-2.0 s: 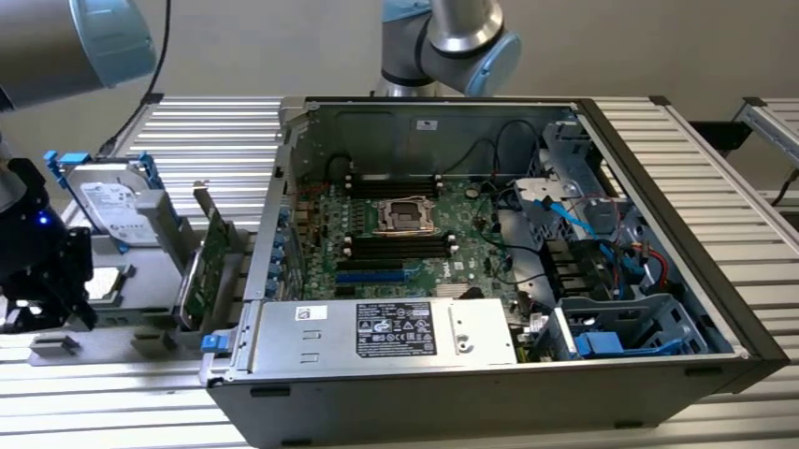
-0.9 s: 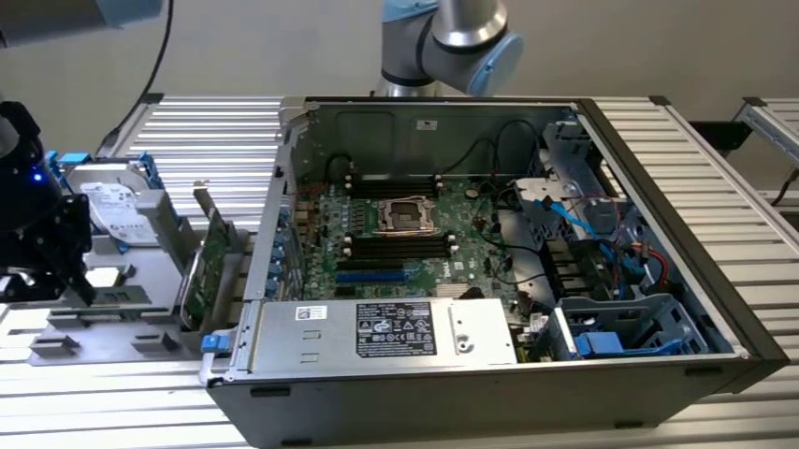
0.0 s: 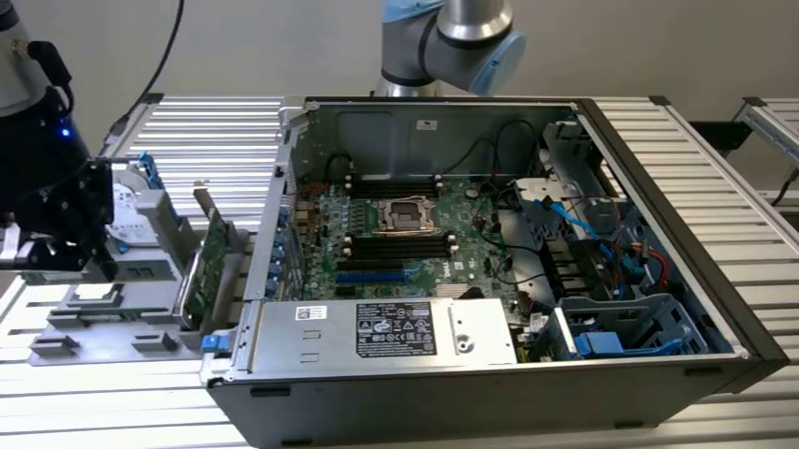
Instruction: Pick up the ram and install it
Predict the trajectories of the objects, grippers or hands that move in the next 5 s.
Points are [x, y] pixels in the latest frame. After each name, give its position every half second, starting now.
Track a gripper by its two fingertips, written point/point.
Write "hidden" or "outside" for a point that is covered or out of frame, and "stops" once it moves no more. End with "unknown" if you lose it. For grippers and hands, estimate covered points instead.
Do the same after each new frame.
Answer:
green RAM stick: [80, 272] [101, 257] [120, 242] [136, 227] [153, 209] [170, 194] [189, 183] [210, 175] [237, 171] [265, 168] [293, 165]
gripper: [105, 278]/[103, 281] [118, 263]/[116, 267] [132, 248]/[130, 252] [148, 232]/[146, 236] [166, 215]/[164, 219] [184, 199]/[183, 202] [198, 188]/[197, 191] [221, 181]/[219, 185] [249, 177]/[248, 180] [274, 173]/[273, 176] [302, 171]/[301, 174]

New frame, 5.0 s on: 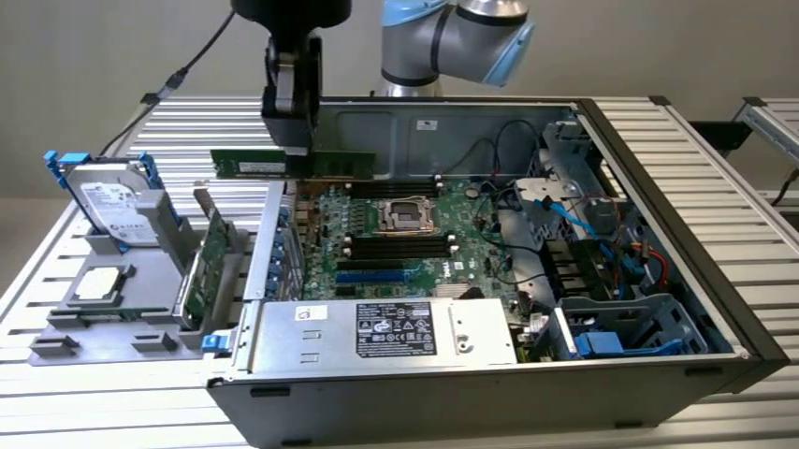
green RAM stick: [293, 165] [318, 163] [343, 162] [368, 161] [382, 159] [390, 156] [394, 155] [394, 157] [397, 156] stops
gripper: [302, 171]/[301, 174] [329, 169]/[329, 172] [355, 168]/[355, 170] [374, 166]/[374, 169] [387, 163]/[388, 166] [394, 159]/[394, 162] [397, 160]/[397, 163] [397, 161]/[397, 163] [401, 158]/[401, 161] stops

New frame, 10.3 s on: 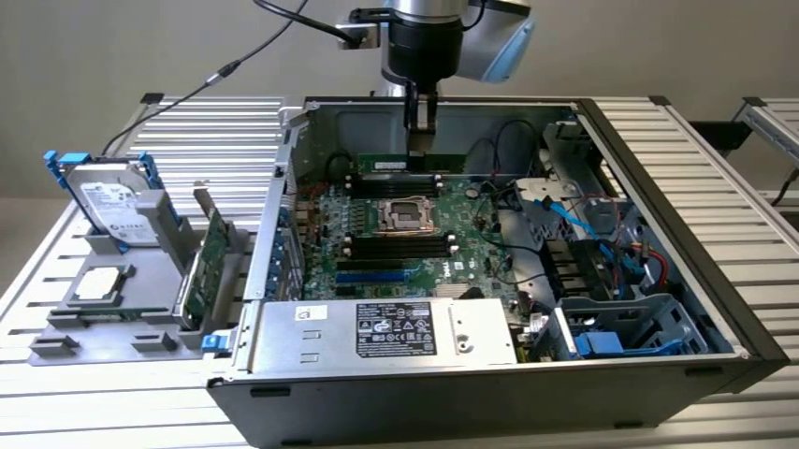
green RAM stick: [411, 163] [407, 167] [404, 171] [402, 177] [401, 183] [401, 190] [401, 197] [401, 203] [401, 209] [399, 214] [399, 217]
gripper: [414, 167]/[414, 168] [412, 170]/[412, 171] [407, 176]/[407, 177] [404, 182]/[404, 184] [404, 188]/[404, 190] [404, 195]/[404, 197] [404, 201]/[404, 203] [404, 208]/[404, 210] [404, 214]/[404, 216] [402, 216]/[402, 218] [401, 220]/[402, 222]

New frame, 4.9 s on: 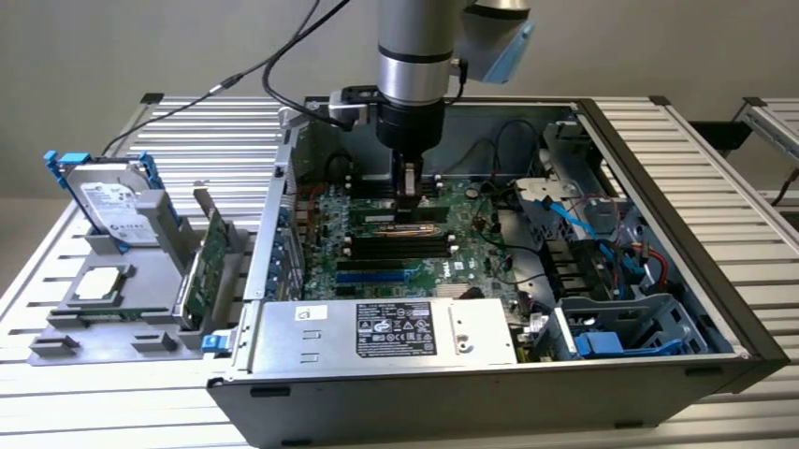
green RAM stick: [399, 216] [399, 220] [398, 223] [399, 226] [401, 229] [401, 231] [401, 234] stops
gripper: [401, 219]/[402, 221] [401, 224]/[401, 226] [402, 226]/[402, 228] [403, 228]/[403, 230] [403, 232]/[403, 234] [404, 235]/[404, 237] [405, 237]/[405, 239] stops

